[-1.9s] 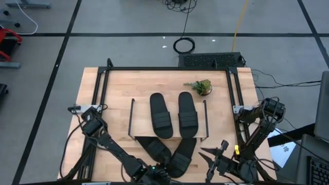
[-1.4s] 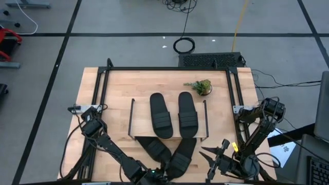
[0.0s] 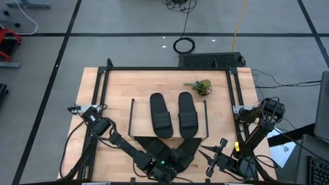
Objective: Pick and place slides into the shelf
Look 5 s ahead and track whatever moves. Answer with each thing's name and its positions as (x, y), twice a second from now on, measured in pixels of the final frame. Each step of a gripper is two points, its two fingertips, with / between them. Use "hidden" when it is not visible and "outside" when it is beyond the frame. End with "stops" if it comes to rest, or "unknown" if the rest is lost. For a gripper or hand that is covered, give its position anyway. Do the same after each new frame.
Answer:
black slide sandal: (186, 153) (185, 155) (184, 157) (186, 145) (187, 141) (188, 141) stops
robot's left gripper: (181, 158)/(181, 158) (180, 159)/(180, 159) (179, 159)/(179, 159) (183, 148)/(183, 148) (185, 142)/(185, 142) (185, 146)/(185, 148) (185, 147)/(185, 156) (164, 164)/(161, 170) (129, 153)/(129, 153) (125, 135)/(125, 135) (123, 138)/(123, 138)
robot's right gripper: (198, 149)/(200, 146) (198, 150)/(200, 147) (198, 151)/(199, 148) (197, 151)/(199, 148) (197, 151)/(199, 148) (196, 152)/(198, 148) (196, 153)/(198, 149) (196, 155)/(198, 151) (193, 162)/(193, 158) (187, 168)/(186, 164) (183, 161)/(183, 161)

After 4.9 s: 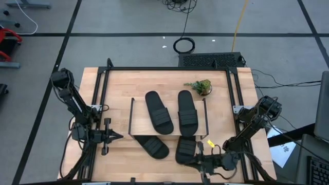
robot's right gripper: (183, 164)/(183, 164) (193, 160)/(193, 160) (186, 169)/(186, 169) (176, 165)/(180, 159) (171, 178)/(174, 168) (159, 175)/(159, 166) (158, 164)/(158, 156) (157, 156)/(157, 151) (155, 149)/(155, 144) (152, 144)/(152, 140) (156, 148)/(156, 148)

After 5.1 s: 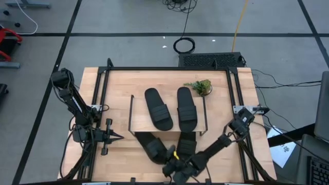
black slide sandal: (151, 145) (153, 151) stops
robot's left gripper: (123, 138)/(123, 139) (123, 139)/(123, 140) (123, 140)/(123, 141) (123, 141)/(122, 142) (123, 141)/(122, 142) (122, 144)/(122, 144) (120, 150)/(120, 150) (124, 153)/(123, 154) (133, 163)/(133, 164) (145, 157)/(144, 163) (149, 150)/(148, 164)
robot's right gripper: (157, 151)/(157, 151) (161, 155)/(161, 155) (162, 154)/(162, 154) (162, 156)/(162, 156) (164, 153)/(164, 153) (162, 156)/(162, 155) (161, 159)/(161, 156) (161, 163)/(161, 160) (163, 162)/(163, 157) (165, 163)/(165, 158) (165, 163)/(165, 159)

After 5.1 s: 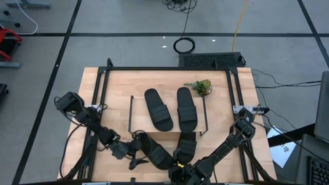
black slide sandal: (155, 151) (155, 151) (154, 152) (148, 158) (140, 164) (144, 162) (148, 162) (149, 162) (150, 162) (153, 163) (157, 163)
robot's left gripper: (150, 149)/(149, 162) (155, 150)/(154, 160) (153, 162)/(153, 162) (140, 178)/(140, 178) (130, 180)/(130, 180) (137, 174)/(137, 174) (140, 169)/(140, 169) (143, 168)/(142, 168) (149, 165)/(144, 168) (154, 157)/(145, 165) (152, 153)/(146, 163)
robot's right gripper: (165, 163)/(165, 158) (164, 161)/(164, 157) (164, 162)/(164, 158) (169, 170)/(169, 165) (171, 172)/(171, 167) (173, 168)/(173, 163) (172, 163)/(172, 159) stops

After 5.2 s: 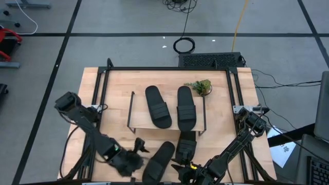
black slide sandal: (158, 163) (158, 163) (159, 163) (160, 161) (160, 161) (160, 159) (160, 157) (155, 153) (150, 146) (148, 138) (149, 133)
robot's left gripper: (149, 152)/(144, 163) (151, 161)/(149, 173) (154, 163)/(152, 174) (155, 165)/(151, 174) (157, 168)/(154, 175) (162, 161)/(158, 167) (159, 161)/(159, 161) (154, 157)/(154, 157) (153, 147)/(153, 147) (150, 136)/(150, 136) (151, 132)/(151, 132)

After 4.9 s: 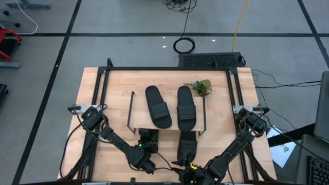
robot's left gripper: (151, 132)/(151, 132) (151, 130)/(151, 130) (150, 129)/(150, 129) (149, 129)/(149, 133) (147, 136)/(146, 145) (138, 142)/(138, 143) (125, 116)/(125, 116) (119, 102)/(120, 102) (123, 107)/(123, 107) (128, 112)/(128, 112) (131, 117)/(131, 117)
robot's right gripper: (171, 168)/(171, 163) (171, 168)/(171, 163) (171, 168)/(171, 163) (171, 168)/(171, 163) (171, 168)/(172, 163) (181, 168)/(182, 167) (190, 153)/(190, 153) (203, 133)/(203, 133) (206, 124)/(206, 124) (203, 125)/(203, 125) (204, 123)/(204, 123)

